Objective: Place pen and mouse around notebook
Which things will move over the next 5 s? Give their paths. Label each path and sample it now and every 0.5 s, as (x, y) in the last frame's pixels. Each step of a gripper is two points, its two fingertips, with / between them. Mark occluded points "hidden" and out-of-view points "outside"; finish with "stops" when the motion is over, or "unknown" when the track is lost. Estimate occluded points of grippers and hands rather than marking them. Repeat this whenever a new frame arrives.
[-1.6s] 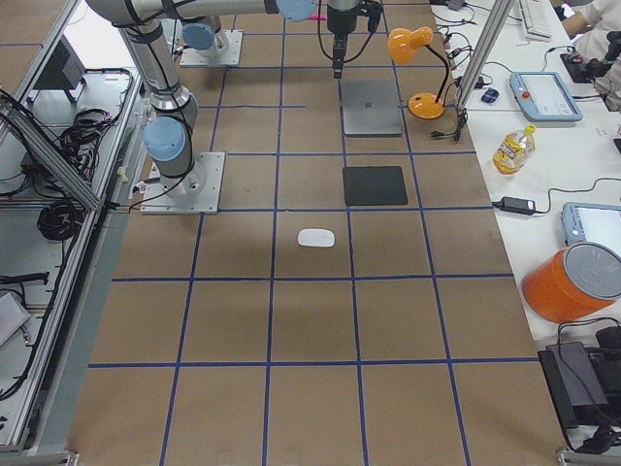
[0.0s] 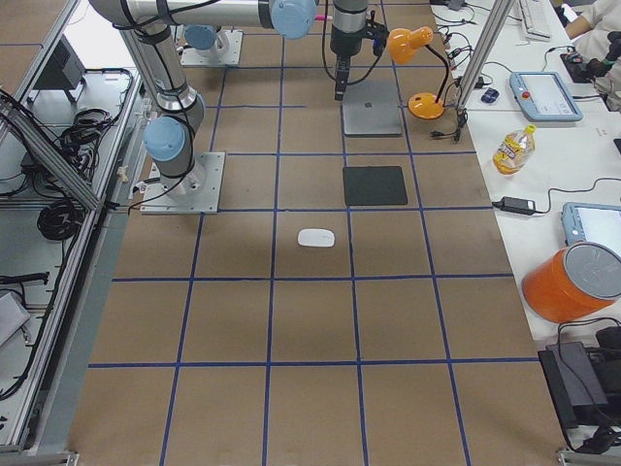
white computer mouse: (316, 238) (316, 238) (316, 238) (316, 238) (316, 238) (316, 238) (318, 237) (334, 220) (363, 189) (379, 175) (379, 181)
pink pen: (318, 17) (318, 17) (318, 17) (318, 17) (318, 17) (318, 17) (318, 17) (320, 15) (324, 12) (333, 10) (341, 16)
right gripper: (339, 100)/(339, 92) (335, 153)/(335, 144) (328, 204)/(329, 194) (319, 241)/(319, 229) (316, 249)/(316, 234) (316, 249)/(316, 233) (319, 247)/(319, 232) (335, 229)/(335, 215) (365, 197)/(365, 184) (381, 182)/(380, 170) (381, 187)/(380, 174)
left gripper: outside outside outside outside (317, 9)/(317, 3) (318, 19)/(318, 13) (318, 19)/(318, 15) (320, 17)/(320, 14) (324, 13)/(324, 10) (334, 11)/(332, 9) (341, 19)/(338, 17)

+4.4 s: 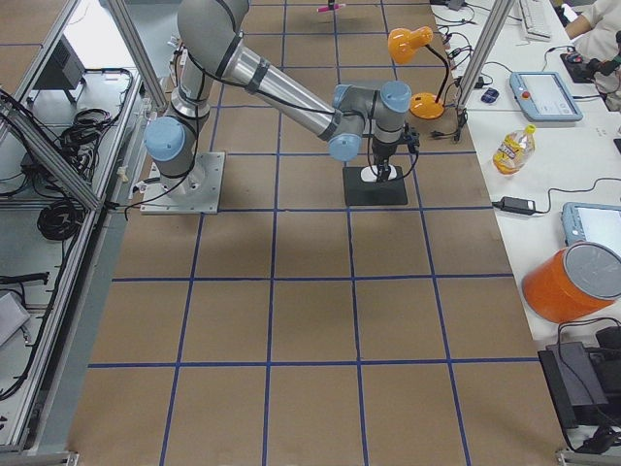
pink pen: (331, 8) (339, 15) hidden hidden hidden (318, 105) stops
right gripper: (380, 181)/(380, 169) (381, 187)/(380, 174) (380, 179)/(379, 167) (378, 168)/(377, 158) (372, 141)/(372, 132) (360, 80)/(360, 73) (352, 62)/(352, 55) (347, 67)/(347, 60) stops
left gripper: (332, 10)/(330, 7) (340, 16)/(338, 14) (336, 34)/(333, 32) (330, 54)/(326, 53) (325, 74)/(321, 73) (322, 95)/(318, 95) (327, 94)/(319, 94) (335, 80)/(323, 80) (341, 72)/(325, 71) outside outside

